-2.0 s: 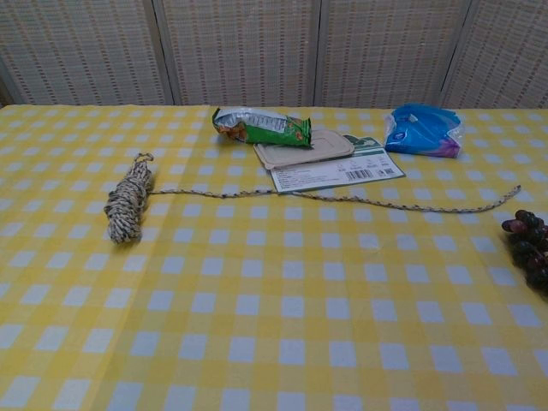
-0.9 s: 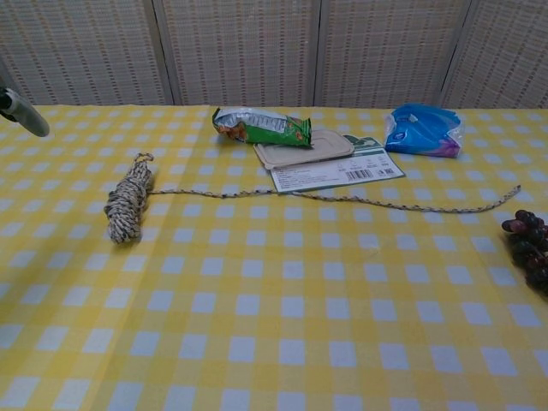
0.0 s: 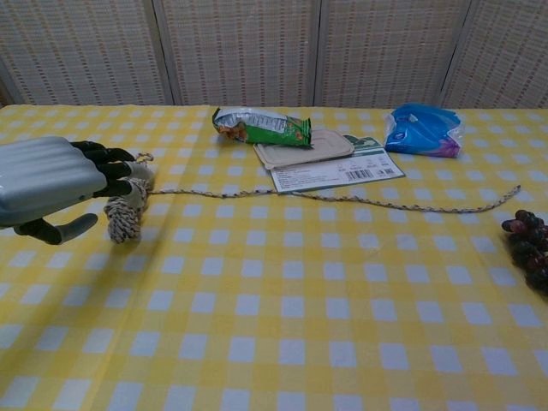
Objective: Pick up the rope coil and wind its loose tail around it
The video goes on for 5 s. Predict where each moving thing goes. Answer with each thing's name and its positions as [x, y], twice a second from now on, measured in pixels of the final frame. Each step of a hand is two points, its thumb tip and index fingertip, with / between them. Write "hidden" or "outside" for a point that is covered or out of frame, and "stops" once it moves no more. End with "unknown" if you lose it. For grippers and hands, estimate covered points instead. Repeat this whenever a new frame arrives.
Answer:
beige speckled rope coil: [129, 202] [129, 202] [118, 195] [108, 201] [107, 205] [107, 205] [107, 205] [108, 204] [110, 191] [109, 136] [112, 30]
left robot hand: [95, 218]/[138, 205] [104, 241]/[141, 233] [60, 230]/[94, 221] [20, 217]/[59, 188] [23, 214]/[66, 166] [70, 218]/[86, 184] [101, 215]/[97, 194] [99, 217]/[97, 196] [102, 204]/[97, 183] [102, 146]/[97, 123] [113, 43]/[105, 20]

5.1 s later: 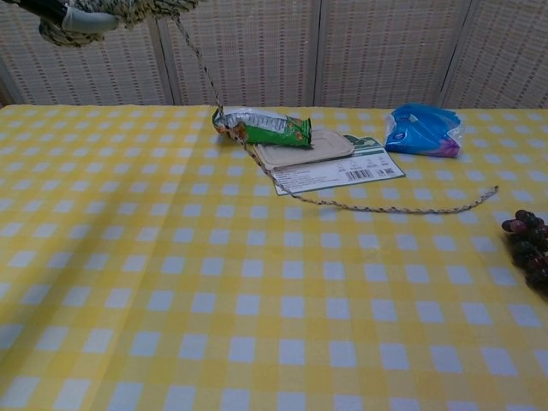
beige speckled rope coil: [113, 9] [111, 0] [101, 0] [97, 0] [95, 0] [93, 2] [94, 5] [92, 6] [120, 21] [168, 47] [226, 78]
left robot hand: [115, 22]/[107, 0] [107, 0]/[101, 0] [102, 0]/[95, 0] [105, 4]/[96, 0] [105, 11]/[94, 0] [102, 15]/[92, 0] [101, 18]/[91, 0] [97, 20]/[89, 0] [120, 36]/[107, 9] [162, 63]/[141, 23] [214, 95]/[200, 56]
right robot hand: outside [458, 146]/[436, 130] [418, 190]/[404, 176] [409, 212]/[399, 200] [395, 216]/[388, 206] [390, 220]/[384, 213] [388, 219]/[385, 213] [391, 207]/[389, 203] [367, 136]/[365, 132] [323, 31]/[320, 24] [244, 0]/[238, 0]

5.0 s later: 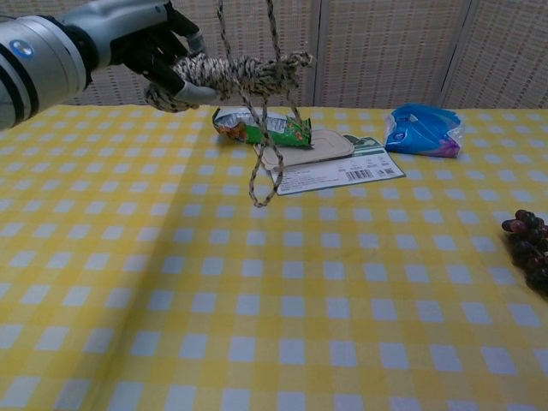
beige speckled rope coil: [226, 78] [265, 60] [201, 0] [146, 0] [111, 0] [134, 36] [178, 73] [218, 80] [219, 49] [193, 0] [188, 0]
left robot hand: [214, 95]/[200, 56] [247, 85]/[231, 39] [190, 6]/[178, 0] [128, 0]/[116, 0] [107, 0]/[94, 0] [131, 51]/[115, 24] [167, 91]/[151, 52] [202, 101]/[189, 58] [202, 64]/[190, 35] [178, 0]/[165, 0] [171, 0]/[158, 0]
right robot hand: [244, 0]/[238, 0] [283, 0]/[278, 0] [362, 24]/[361, 17] [362, 102]/[360, 96] [332, 144]/[330, 138] [260, 83]/[257, 77] [212, 20]/[208, 17] [217, 0]/[211, 0] [243, 20]/[239, 17] [271, 53]/[270, 46] [271, 106]/[271, 99]

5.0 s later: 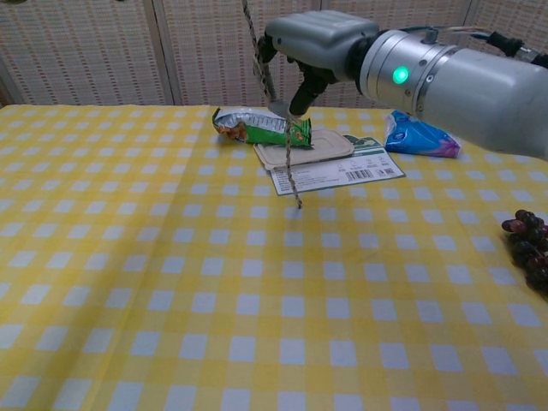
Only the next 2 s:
beige speckled rope coil: [188, 0] [176, 0] [149, 0] [121, 0] [107, 0]
left robot hand: [171, 0]/[158, 0] [161, 0]/[148, 0] [135, 0]/[123, 0] [112, 0]/[101, 0] [103, 1]/[92, 0]
right robot hand: [271, 106]/[271, 99] [259, 115]/[256, 110] [338, 94]/[297, 10] [425, 83]/[390, 0] outside

